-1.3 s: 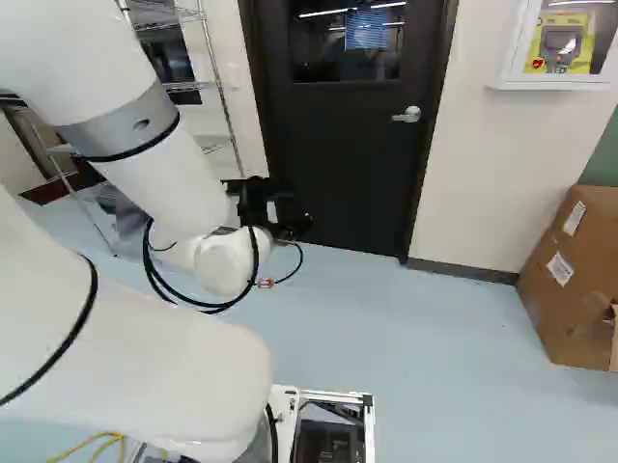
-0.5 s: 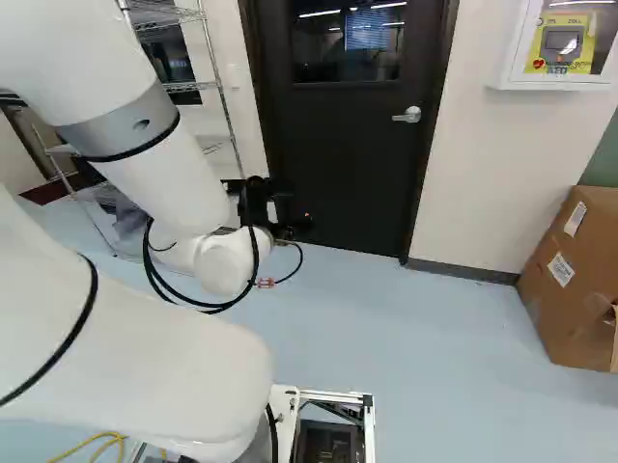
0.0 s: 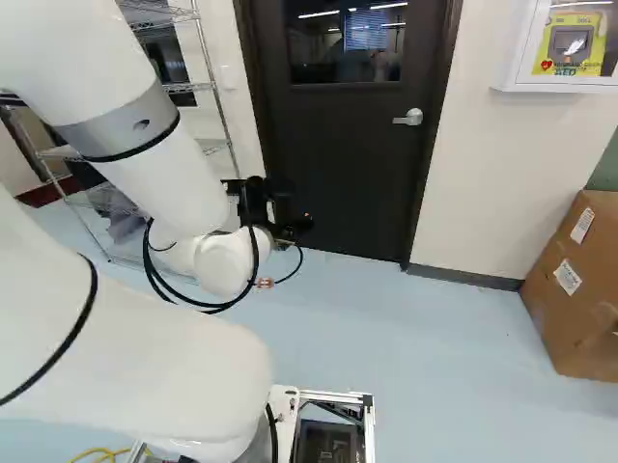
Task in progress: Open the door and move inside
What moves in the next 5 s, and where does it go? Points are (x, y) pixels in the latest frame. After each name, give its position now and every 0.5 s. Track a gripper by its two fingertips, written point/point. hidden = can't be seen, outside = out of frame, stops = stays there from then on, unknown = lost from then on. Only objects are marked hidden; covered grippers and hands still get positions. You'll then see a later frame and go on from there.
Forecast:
dark door with window and lever handle: (342, 122) (331, 125) (321, 128) (308, 131) (284, 134) (260, 137) (238, 141) (224, 145) (220, 146) stops
black robot gripper: (272, 194)/(288, 194) (272, 194)/(288, 194) (272, 194)/(288, 194) (272, 194)/(288, 194) (272, 194)/(288, 194) (272, 194)/(288, 194) (272, 194)/(288, 194) (272, 194)/(288, 194) (274, 191)/(290, 191) (276, 182)/(292, 182) (278, 170)/(293, 170)

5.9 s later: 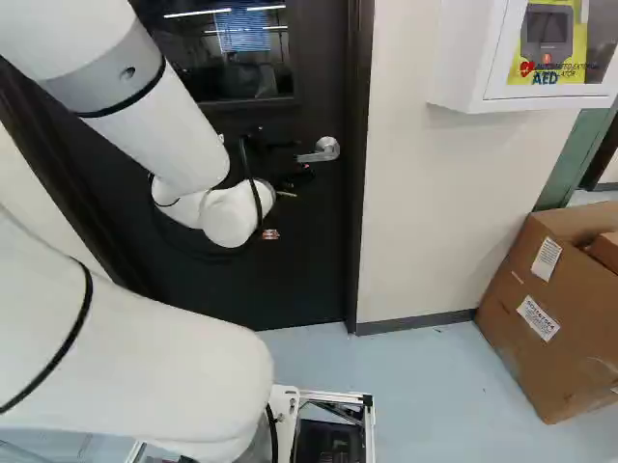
black robot gripper: (279, 150)/(295, 150) (280, 138)/(295, 138) (282, 130)/(297, 130) (287, 131)/(302, 131) (291, 140)/(305, 139) (294, 152)/(308, 151) (296, 164)/(309, 162) (296, 173)/(310, 171) stops

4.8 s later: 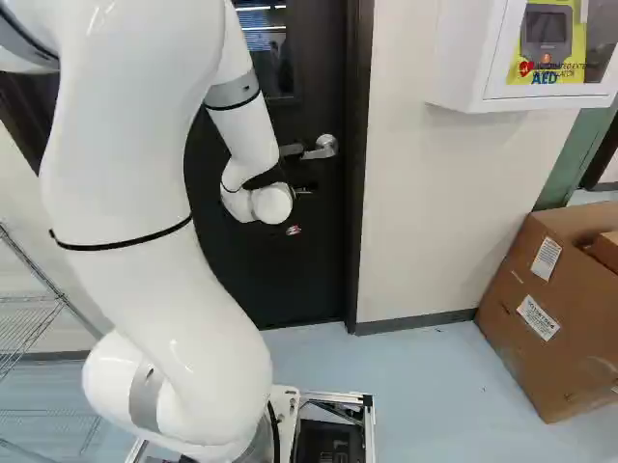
dark door with window and lever handle: (217, 146) (215, 145) (212, 144) (210, 143) (207, 142) (204, 141) (201, 140) stops
black robot gripper: (296, 174)/(308, 172) (297, 171)/(308, 169) (298, 168)/(308, 166) (300, 165)/(309, 163) (302, 162)/(311, 160) (304, 160)/(312, 158) (304, 159)/(312, 157) (304, 159)/(312, 157) (302, 160)/(310, 158) (300, 162)/(309, 160) (299, 166)/(308, 164)

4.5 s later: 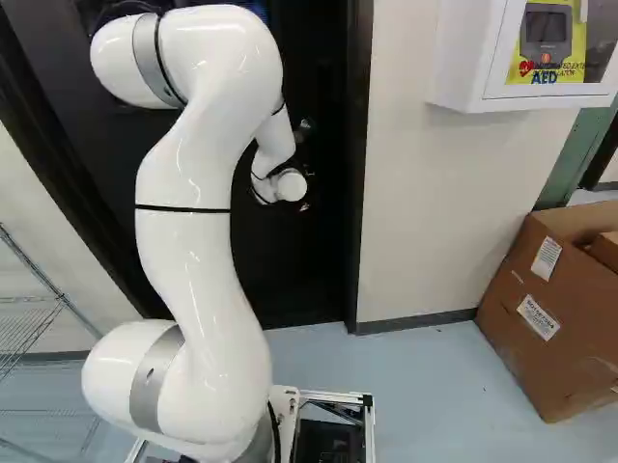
dark door with window and lever handle: (199, 139) (199, 139) (199, 139) (199, 139) (199, 139) (199, 139) (199, 139) (198, 140) (190, 146) (172, 156) (169, 166)
black robot gripper: (300, 162)/(309, 160) (299, 166)/(308, 164) (297, 169)/(307, 167) (295, 175)/(307, 173) (293, 182)/(306, 181) (291, 187)/(306, 186) stops

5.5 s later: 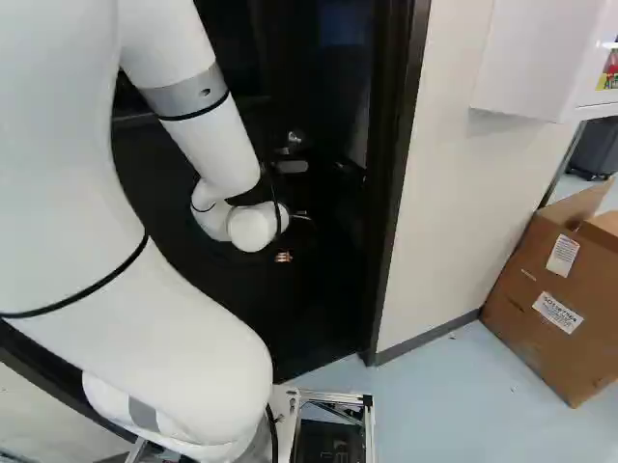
dark door with window and lever handle: (174, 174) (182, 179) (182, 179) (180, 179) (177, 178) (175, 176) (169, 175) (164, 173) (159, 172) (153, 172) (147, 172)
black robot gripper: (291, 189)/(305, 188) (291, 189)/(305, 188) (290, 188)/(304, 187) (284, 186)/(298, 185) (277, 184)/(290, 183) (269, 181)/(282, 180) (259, 179)/(271, 178) (250, 177)/(261, 176) (241, 175)/(252, 174) (233, 174)/(244, 172) (224, 173)/(235, 171)

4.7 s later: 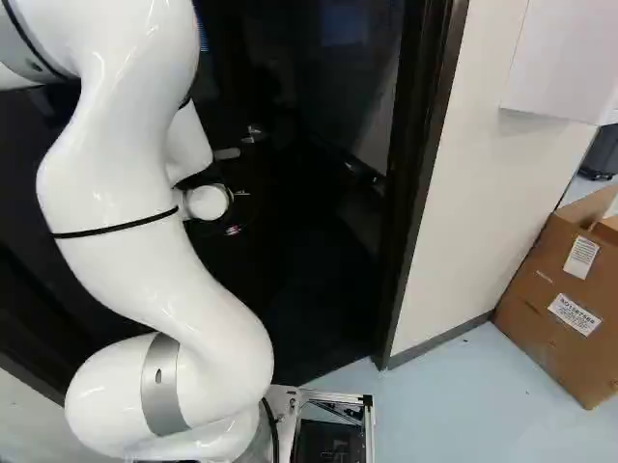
dark door with window and lever handle: (151, 172) (145, 172) (139, 173) (132, 174) (125, 175) (119, 176) (113, 178) (108, 180) (103, 181) stops
black robot gripper: (230, 174)/(240, 172) (221, 173)/(231, 171) (212, 172)/(222, 171) (204, 171)/(214, 170) (196, 171)/(205, 169) (188, 171)/(198, 169) (178, 172)/(188, 169) (167, 174)/(177, 171) (156, 177)/(165, 174) (151, 177)/(161, 174) (156, 177)/(166, 174)

